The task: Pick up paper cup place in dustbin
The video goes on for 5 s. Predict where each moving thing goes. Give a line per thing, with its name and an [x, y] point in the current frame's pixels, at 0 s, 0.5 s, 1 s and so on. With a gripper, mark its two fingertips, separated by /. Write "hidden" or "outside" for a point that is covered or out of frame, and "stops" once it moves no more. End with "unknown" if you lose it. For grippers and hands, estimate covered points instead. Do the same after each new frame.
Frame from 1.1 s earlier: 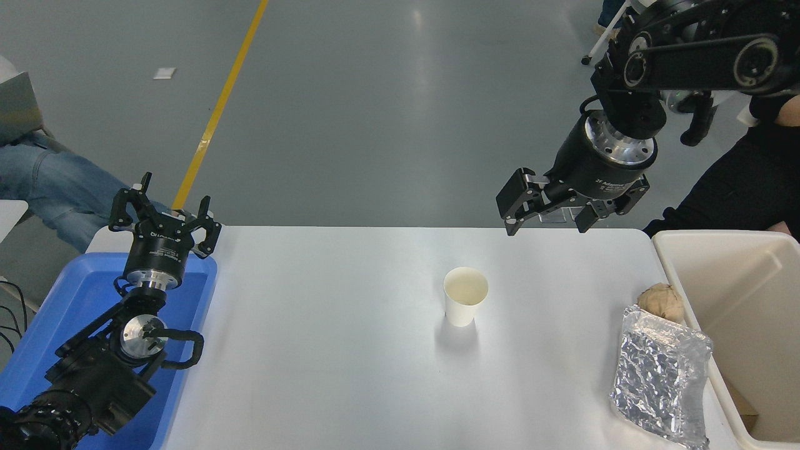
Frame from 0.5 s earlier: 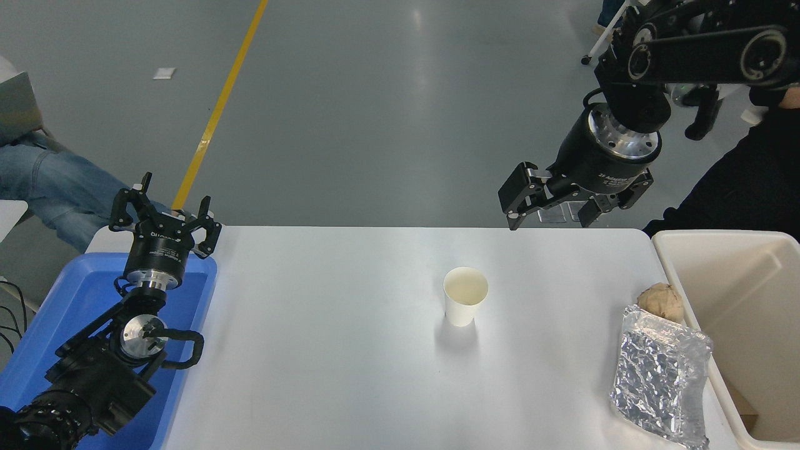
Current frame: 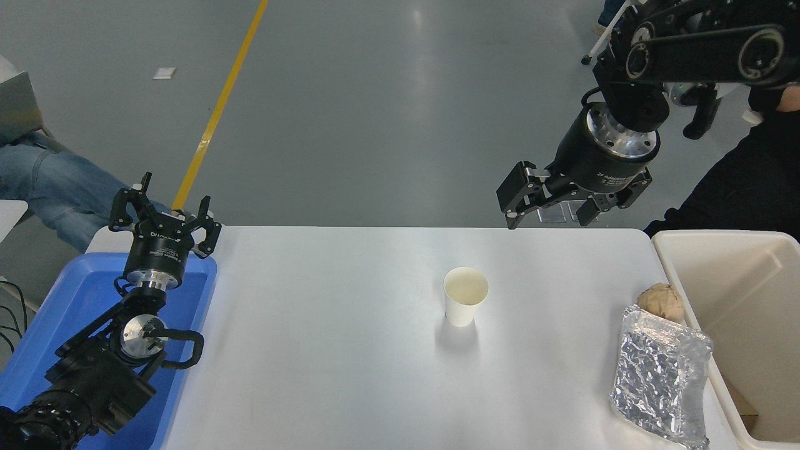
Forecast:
robot's right gripper: [514, 222]/[579, 221] [518, 220]/[584, 219] [531, 215]/[596, 219] [527, 213]/[592, 220] [494, 215]/[554, 221] [470, 253]/[523, 259] [468, 276]/[517, 283] [475, 278]/[522, 288] [482, 288]/[527, 299] [499, 303]/[499, 303] [495, 289]/[495, 289]

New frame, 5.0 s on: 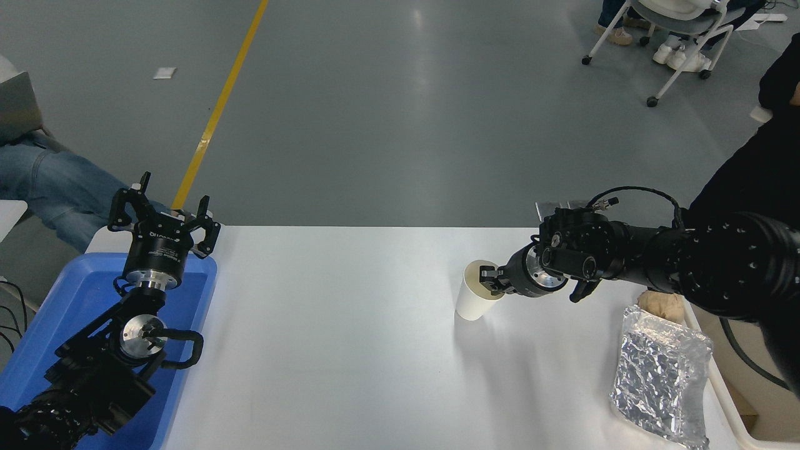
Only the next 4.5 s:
white paper cup: [479, 290] [520, 211] [566, 136] [633, 108] [704, 105] hidden hidden [722, 358] [707, 336] [706, 337]
robot's right gripper: [495, 288]/[495, 288] [538, 218]/[538, 218] [590, 131]/[590, 131] [648, 117]/[648, 117] outside outside outside outside [686, 186]/[735, 211] [593, 206]/[648, 217]

